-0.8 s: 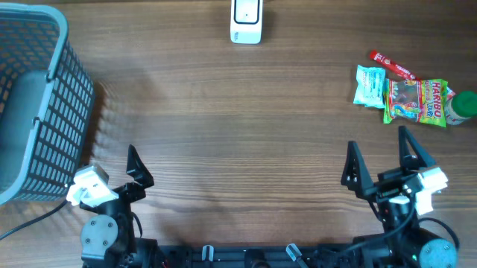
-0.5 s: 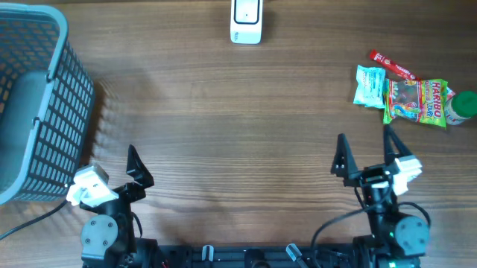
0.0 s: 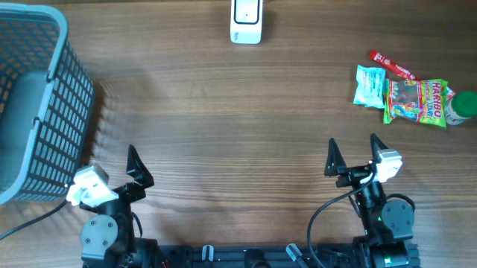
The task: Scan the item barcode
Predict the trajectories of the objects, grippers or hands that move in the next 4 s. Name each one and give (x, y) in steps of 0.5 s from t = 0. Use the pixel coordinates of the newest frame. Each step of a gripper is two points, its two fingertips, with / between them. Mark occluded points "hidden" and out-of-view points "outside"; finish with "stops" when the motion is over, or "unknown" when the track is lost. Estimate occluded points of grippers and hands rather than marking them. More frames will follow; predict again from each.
robot's left gripper: (89, 163)/(130, 147) (89, 163)/(130, 147) (89, 163)/(130, 147) (69, 175)/(110, 152) (104, 148)/(143, 136) (113, 145)/(154, 138) (125, 142)/(166, 141) (128, 140)/(169, 143) (129, 140)/(170, 143)

